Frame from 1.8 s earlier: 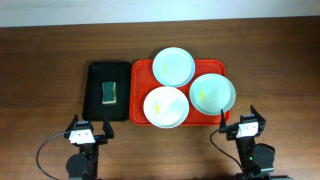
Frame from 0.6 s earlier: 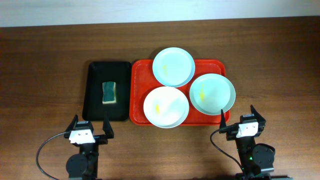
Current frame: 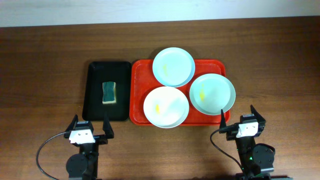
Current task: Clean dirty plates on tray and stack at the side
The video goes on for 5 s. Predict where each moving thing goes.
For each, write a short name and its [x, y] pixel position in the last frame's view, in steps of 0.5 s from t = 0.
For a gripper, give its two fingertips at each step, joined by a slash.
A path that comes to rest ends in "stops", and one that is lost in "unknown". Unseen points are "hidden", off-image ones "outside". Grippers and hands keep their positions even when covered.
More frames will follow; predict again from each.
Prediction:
robot's left gripper: [77, 116]/[104, 113] [77, 116]/[104, 113] [96, 112]/[121, 117] [99, 108]/[126, 122] [93, 89]/[121, 100] [105, 88]/[127, 89] [96, 86]/[117, 83] [97, 91]/[120, 87] stops
robot's right gripper: [222, 110]/[250, 106] [222, 110]/[250, 106] [219, 111]/[246, 105] [214, 113]/[239, 105] [224, 106]/[253, 99] [210, 95]/[222, 94] [193, 102]/[204, 102] [187, 103]/[193, 103] [184, 101]/[189, 101] [185, 102]/[188, 102] [187, 104]/[190, 103]

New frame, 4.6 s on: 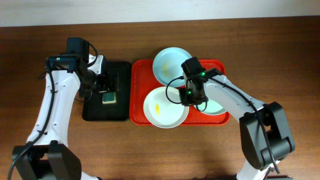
robot's left gripper: [97, 91]/[120, 87] [97, 91]/[120, 87] [96, 91]/[117, 87] [101, 84]/[112, 83] [106, 88]/[109, 87] [103, 90]/[111, 89] [103, 90]/[111, 89] [106, 92]/[112, 91] [106, 94]/[113, 93] [110, 95]/[110, 95] [109, 94]/[109, 94]

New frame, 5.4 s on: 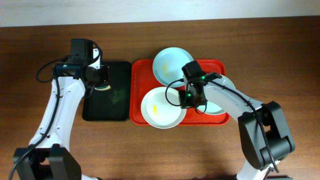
green and yellow sponge: [102, 80] [105, 83] [105, 84] [105, 84] [103, 86] [101, 89] [119, 89] [138, 90] [146, 92] [148, 96] [152, 96]
white plate: [163, 107] [162, 103] [160, 101] [158, 101] [160, 102] stops
robot's left gripper: [101, 79]/[101, 79] [103, 82]/[103, 82] [103, 83]/[103, 83] [103, 82]/[103, 82] [104, 83]/[104, 83] [99, 88]/[99, 88] [119, 75]/[119, 75] [145, 87]/[145, 87] [148, 92]/[148, 92] [150, 96]/[150, 96] [154, 97]/[154, 97]

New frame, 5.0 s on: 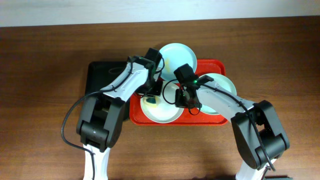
green and yellow sponge: [152, 96] [158, 96] [156, 96] [152, 100] [152, 103] [160, 104] [155, 95] [153, 94] [155, 94] [159, 95] [158, 98]
robot's left gripper: [154, 97]/[154, 97] [163, 98]/[163, 98] [154, 91]/[154, 91] [153, 103]/[153, 103] [153, 104]/[153, 104] [169, 104]/[169, 104] [152, 91]/[152, 91] [153, 97]/[153, 97] [150, 98]/[150, 98] [163, 94]/[163, 94] [164, 98]/[164, 98]

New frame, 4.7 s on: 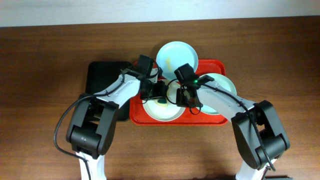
green and yellow sponge: [162, 96] [156, 100] [160, 105] [157, 99] [129, 88] [111, 87] [106, 93] stops
robot's left gripper: [165, 96]/[165, 96] [158, 98]/[158, 98] [157, 104]/[157, 104] [167, 105]/[167, 105] [132, 79]/[132, 79] [106, 84]/[106, 84] [103, 94]/[108, 94] [95, 86]/[113, 84] [55, 86]/[79, 74] stops

